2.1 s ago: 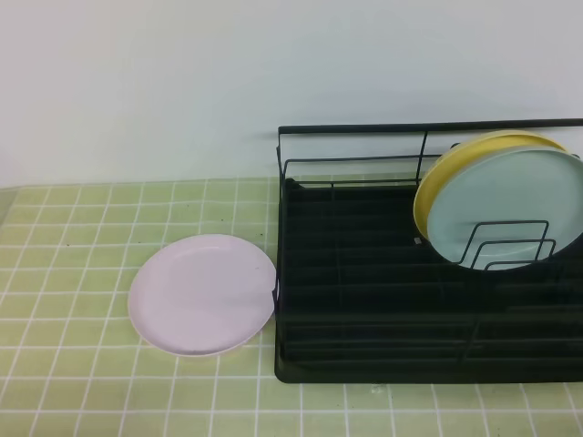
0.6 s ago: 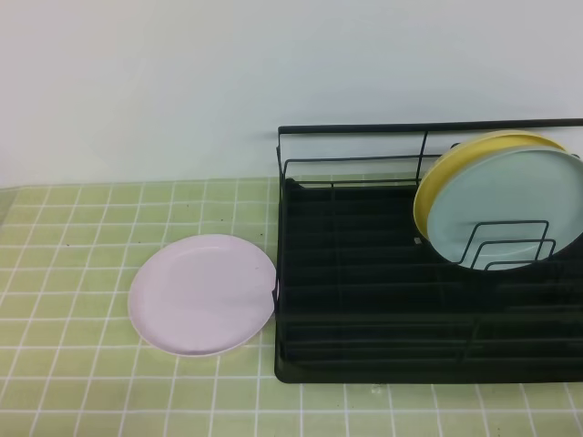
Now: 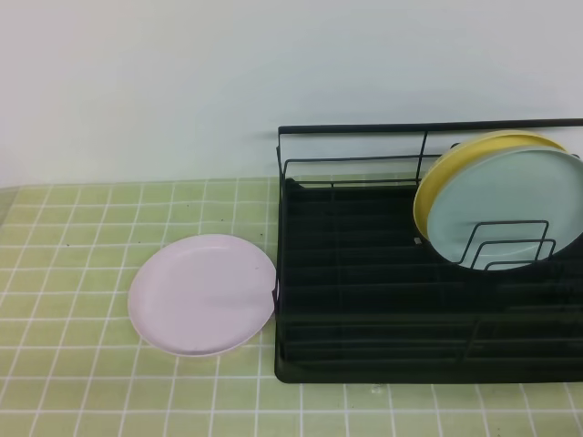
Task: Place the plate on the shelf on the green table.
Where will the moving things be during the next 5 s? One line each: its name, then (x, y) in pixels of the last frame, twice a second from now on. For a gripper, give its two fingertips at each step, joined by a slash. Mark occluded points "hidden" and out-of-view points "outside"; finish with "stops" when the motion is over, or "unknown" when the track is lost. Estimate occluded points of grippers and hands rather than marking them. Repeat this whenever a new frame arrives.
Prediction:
pink plate: (202, 294) (202, 294) (202, 294) (202, 294) (202, 294) (202, 294) (202, 294) (202, 294) (203, 294) (205, 293) (193, 284)
left gripper: outside outside outside outside outside outside (107, 258)/(100, 222) (140, 268)/(137, 230) (152, 289)/(158, 252) (149, 294)/(163, 263) (131, 277)/(153, 251)

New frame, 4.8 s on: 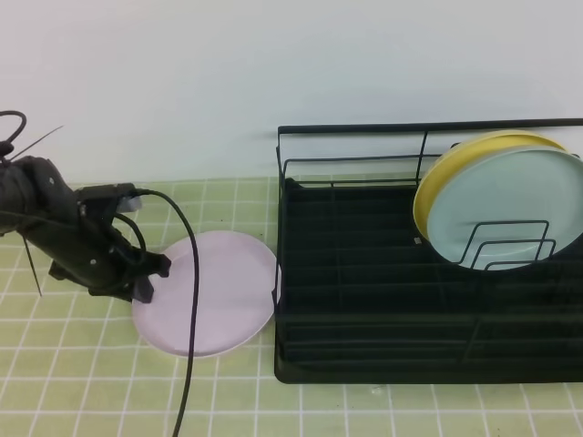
pink plate: (206, 292) (173, 271) (199, 98) (434, 131) (492, 128) (496, 118) (507, 105) (551, 53) (578, 146) (526, 176) (514, 206)
left gripper: (147, 298)/(167, 269) (108, 245)/(133, 224) (111, 84)/(111, 68) (319, 120)/(316, 76) (372, 118)/(369, 66) (375, 112)/(375, 56) (375, 167)/(417, 113) (255, 224)/(297, 103) (93, 405)/(117, 248) (97, 432)/(111, 281) (99, 435)/(110, 287)
right gripper: outside outside outside outside outside (576, 146)/(581, 127) (580, 141)/(581, 126) outside outside (547, 152)/(550, 142) (540, 176)/(544, 165)

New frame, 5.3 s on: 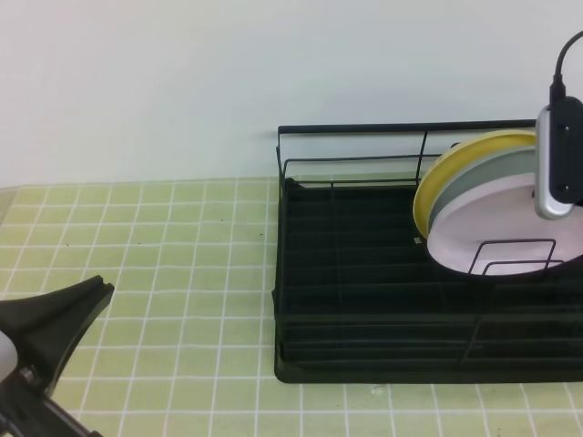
left gripper: (100, 435)/(110, 287) (101, 435)/(110, 286) (104, 434)/(113, 279) (98, 432)/(102, 283) (94, 432)/(93, 289) (94, 432)/(92, 290) (94, 432)/(92, 290) (93, 432)/(91, 290) (93, 432)/(91, 290) (92, 433)/(90, 291) (87, 435)/(90, 297)
right gripper: (534, 194)/(539, 183) (544, 189)/(549, 164) outside outside outside outside outside outside outside outside outside

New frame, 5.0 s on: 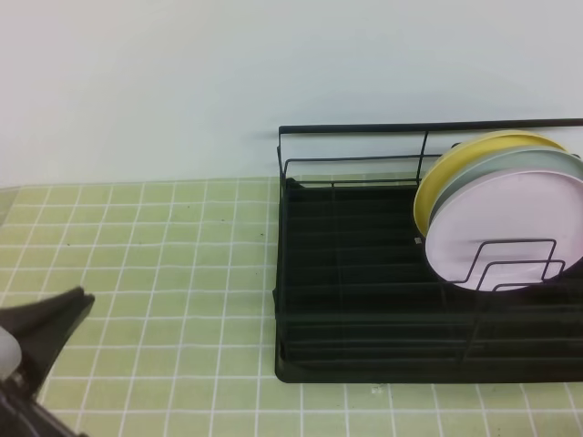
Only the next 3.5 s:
left gripper: (87, 435)/(90, 297) (36, 382)/(12, 231) outside outside outside outside outside outside

